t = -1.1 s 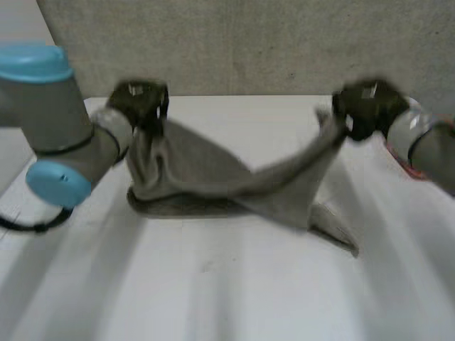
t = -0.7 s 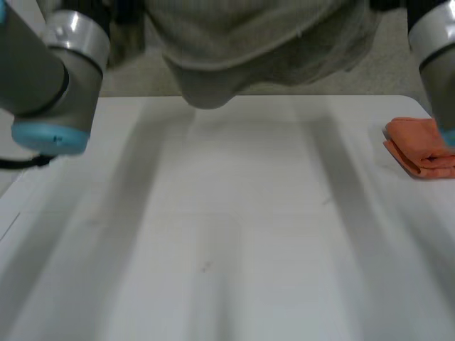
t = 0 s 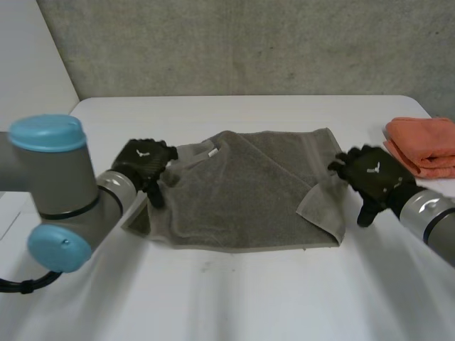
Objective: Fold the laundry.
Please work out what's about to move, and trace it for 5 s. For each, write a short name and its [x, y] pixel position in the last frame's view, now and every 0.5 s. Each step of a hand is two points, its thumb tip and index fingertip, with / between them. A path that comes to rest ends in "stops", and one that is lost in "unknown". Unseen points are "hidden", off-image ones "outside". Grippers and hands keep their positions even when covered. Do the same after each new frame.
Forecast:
grey towel: [247, 192] [247, 192] [249, 190] [252, 188] [256, 189] [257, 189] [259, 186] [253, 188] [252, 190] [253, 187] [255, 170]
left robot hand: [159, 205]/[175, 154] [142, 232]/[161, 177] [137, 244]/[158, 189] [140, 248]/[161, 195] [151, 251]/[170, 207] [149, 234]/[166, 207] [151, 220]/[163, 207] [140, 219]/[153, 194] [134, 236]/[148, 208] [132, 223]/[142, 209] [116, 174]/[125, 163]
right robot hand: [363, 224]/[330, 168] [319, 218]/[300, 194] [332, 209]/[322, 198] [381, 196]/[378, 187] [387, 202]/[386, 193] [385, 207]/[382, 198] [382, 210]/[380, 200] [385, 199]/[382, 189] [384, 203]/[381, 194] [387, 199]/[384, 190] [401, 163]/[397, 153]

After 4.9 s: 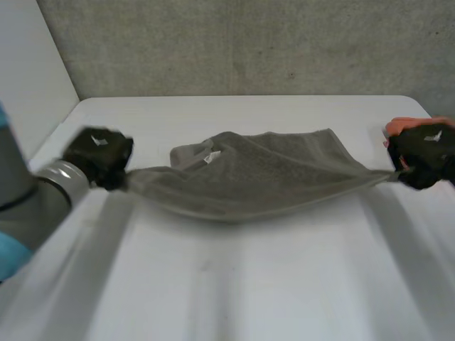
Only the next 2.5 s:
grey towel: [255, 176] [259, 147] [259, 102] [241, 83] [233, 175] [238, 207]
left robot hand: [117, 187]/[126, 176] [113, 123]/[119, 112] [107, 66]/[110, 53] [102, 104]/[107, 89] [101, 206]/[112, 188] [82, 231]/[100, 212]
right robot hand: [400, 179]/[397, 169] [402, 99]/[398, 88] [400, 33]/[395, 21] [372, 90]/[362, 74] [366, 204]/[345, 181] [400, 233]/[372, 206]

